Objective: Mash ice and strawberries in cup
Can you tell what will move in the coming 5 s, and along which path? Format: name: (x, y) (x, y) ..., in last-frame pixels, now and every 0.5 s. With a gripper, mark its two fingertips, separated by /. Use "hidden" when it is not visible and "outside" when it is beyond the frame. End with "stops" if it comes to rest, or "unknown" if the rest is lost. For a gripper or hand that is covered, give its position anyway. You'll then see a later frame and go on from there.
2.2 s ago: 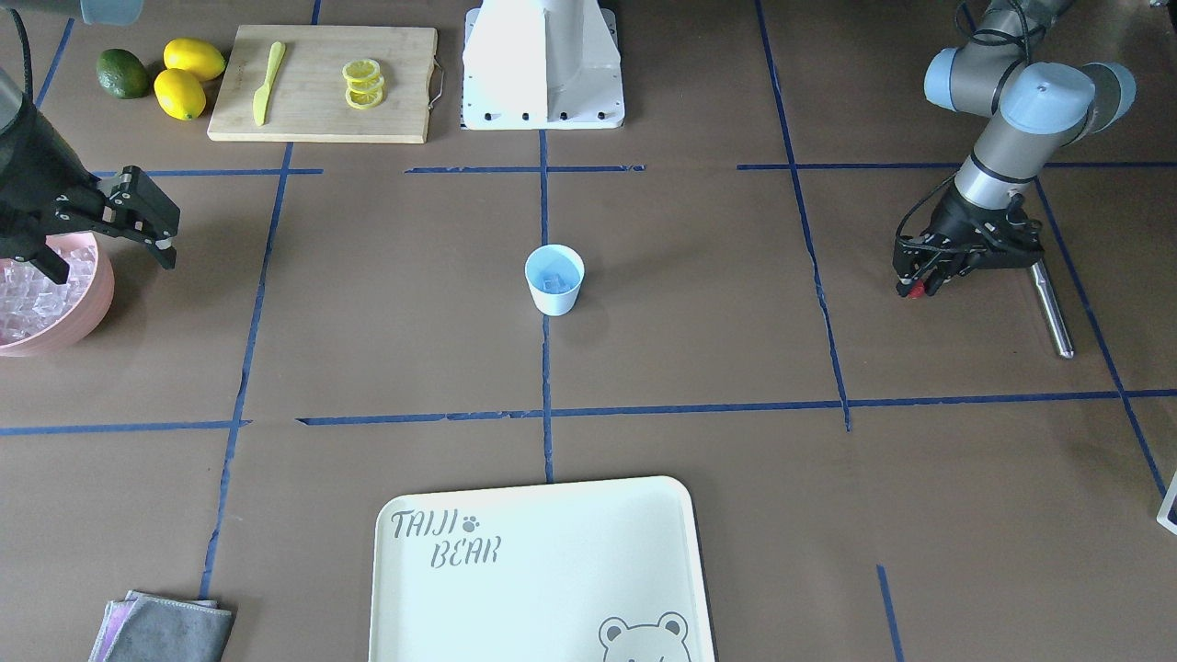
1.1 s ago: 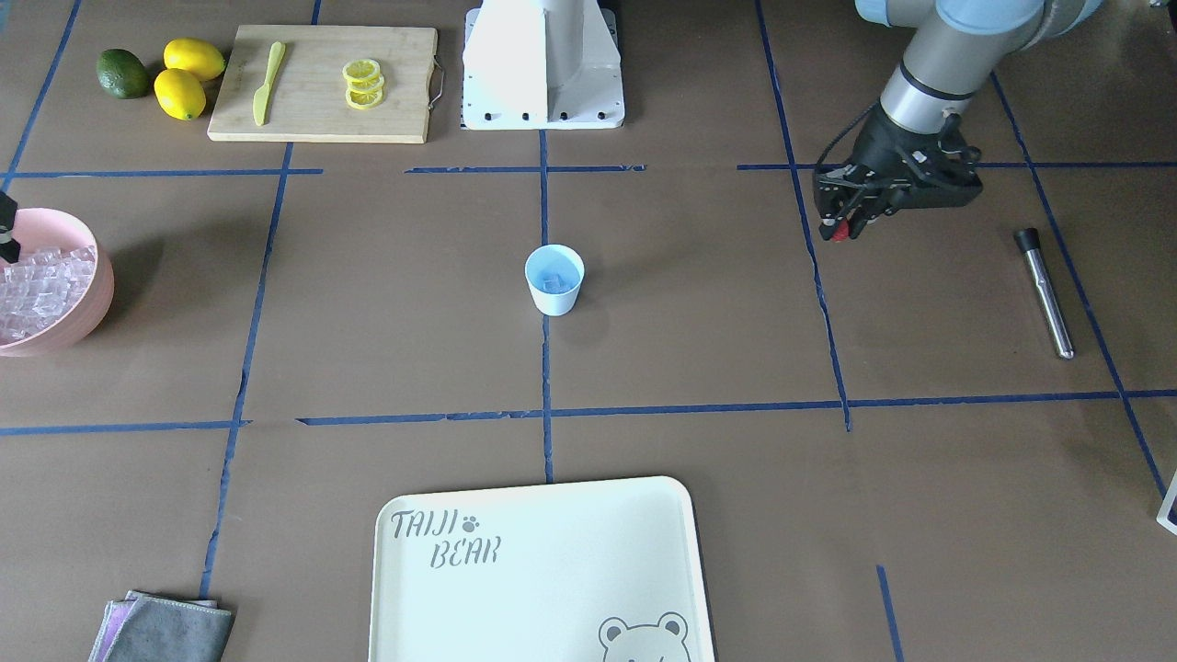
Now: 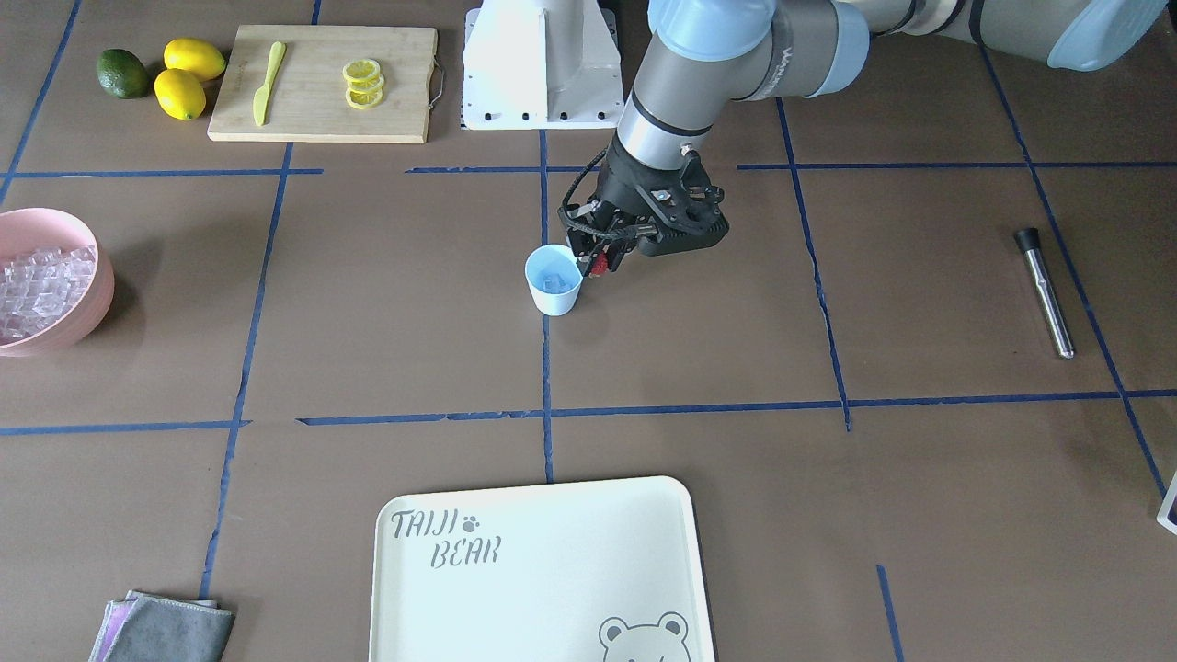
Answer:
red strawberry: (600, 263) (587, 262) (574, 262) (563, 267) (555, 289) stops
robot's left gripper: (598, 267)/(575, 271) (573, 265)/(551, 269) (569, 262)/(547, 266) (569, 263)/(545, 267) (588, 259)/(525, 265) (599, 264)/(535, 269) (666, 277)/(600, 282) (827, 261)/(756, 261) (979, 241)/(908, 236) (1036, 260)/(972, 255) (1061, 293)/(1002, 289)

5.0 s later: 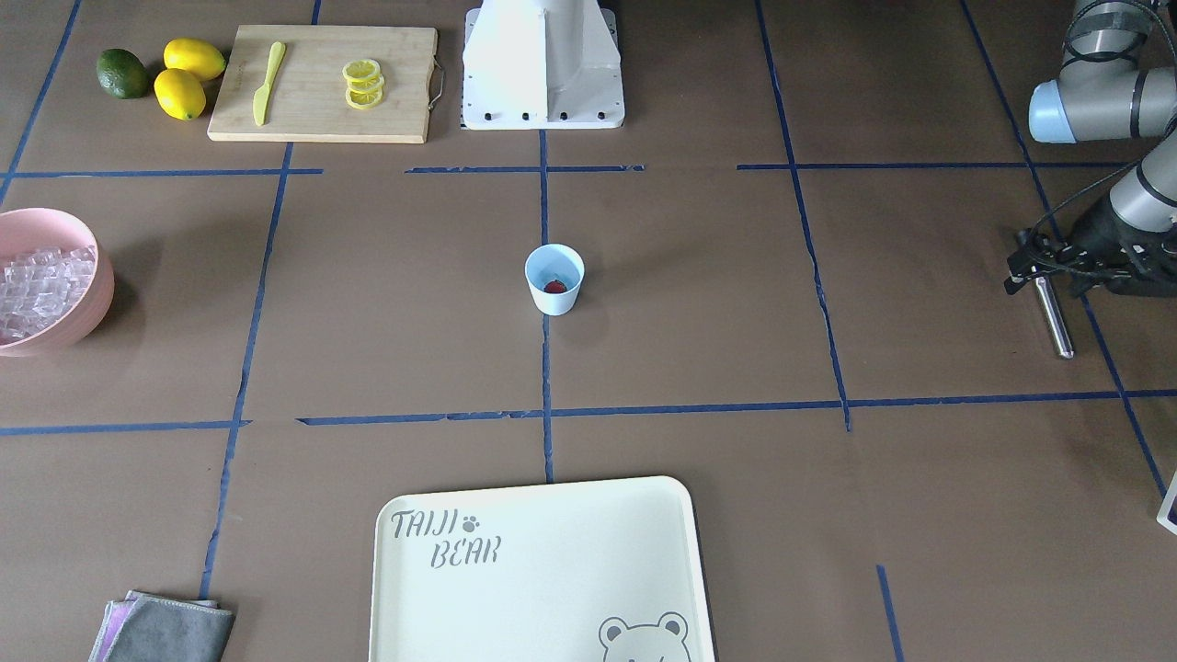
steel muddler with black tip: (1046, 292) (1046, 292) (1046, 292) (1046, 292) (1047, 292) (1055, 292) (1063, 291) (1048, 284) (1017, 273) (946, 256) (808, 228)
robot's left gripper: (1061, 293)/(1002, 289) (1069, 311)/(1011, 309) (1074, 322)/(1017, 320) (1075, 323)/(1018, 321) (1070, 324)/(1020, 322) (1058, 325)/(1026, 324) (1061, 327)/(1043, 326) (1079, 317)/(1058, 314) (1051, 312)/(1023, 305) (923, 286)/(895, 276) (802, 238)/(777, 222)

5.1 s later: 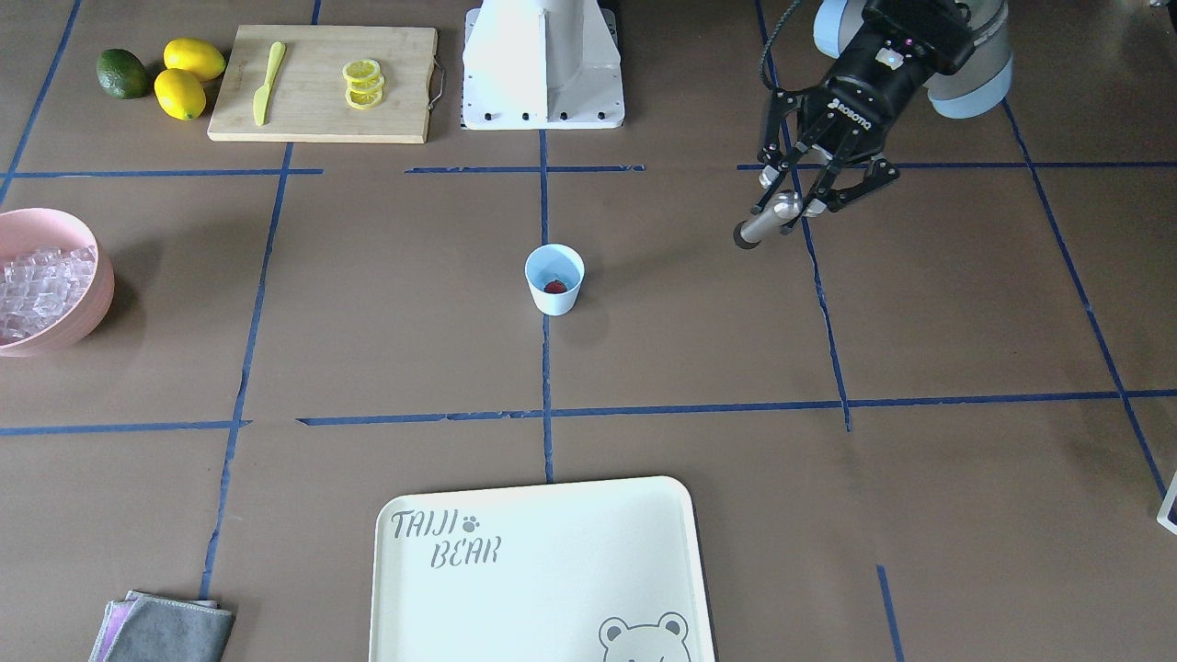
steel muddler with black tip: (769, 221) (707, 204) (645, 187) (602, 182) (578, 193) (561, 208) (554, 227) (548, 245) (550, 247) (553, 247) (560, 232)
robot's left gripper: (772, 230)/(748, 213) (694, 200)/(673, 181) (652, 178)/(632, 161) (600, 179)/(580, 163) (580, 187)/(560, 171) (565, 209)/(545, 193) (562, 231)/(542, 216) (548, 240)/(529, 226) stops

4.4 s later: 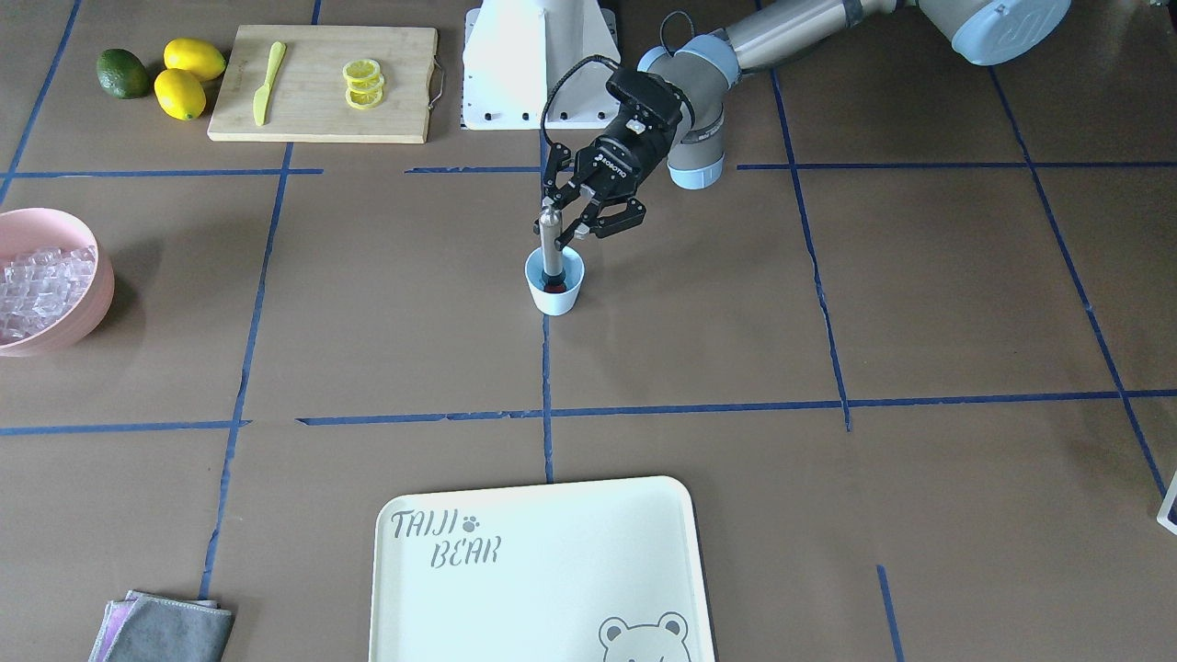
steel muddler with black tip: (552, 248) (559, 234) (566, 219) (634, 229) (761, 265) (888, 302) (962, 284) (1022, 273) (1046, 275) stops
robot's left gripper: (551, 244)/(533, 230) (551, 244)/(533, 230) (563, 227)/(543, 212) (591, 208)/(570, 189) (748, 288)/(730, 267) (905, 338)/(889, 326) (1004, 317)/(993, 315) (1045, 315)/(1032, 315) (1056, 310)/(1041, 309) (1046, 304)/(1030, 303) (1050, 300)/(1034, 299)

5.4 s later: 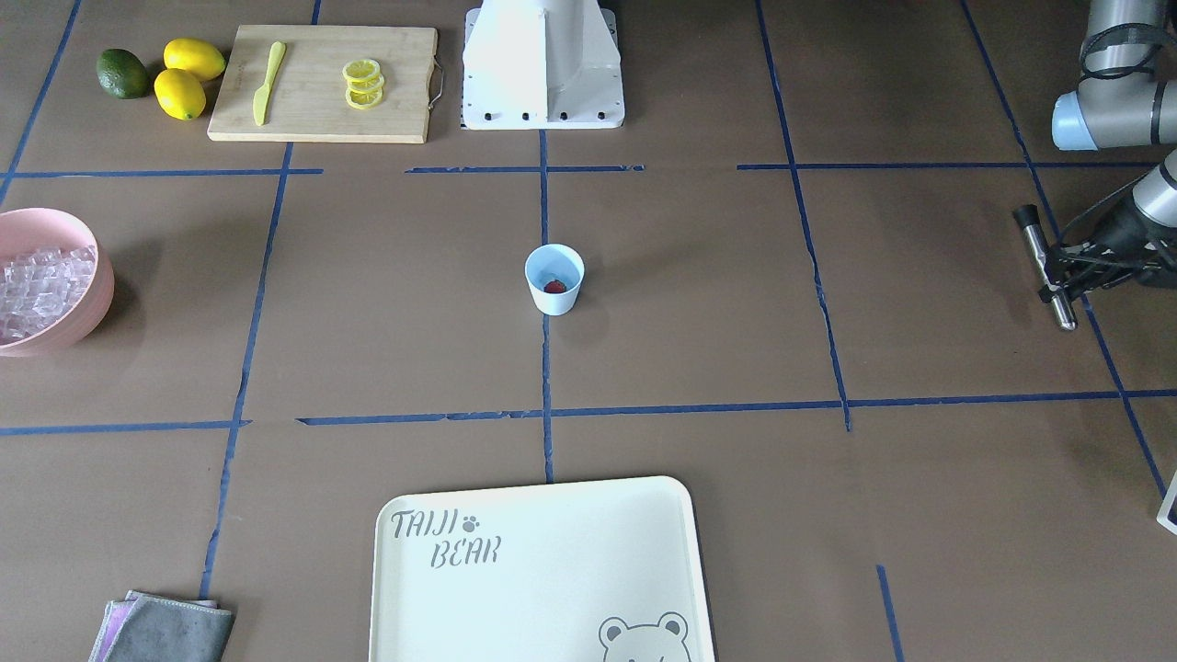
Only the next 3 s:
robot's left gripper: (1055, 300)/(1036, 298) (1079, 298)/(1027, 293) (1111, 284)/(1055, 275) outside/(1158, 234) outside outside outside

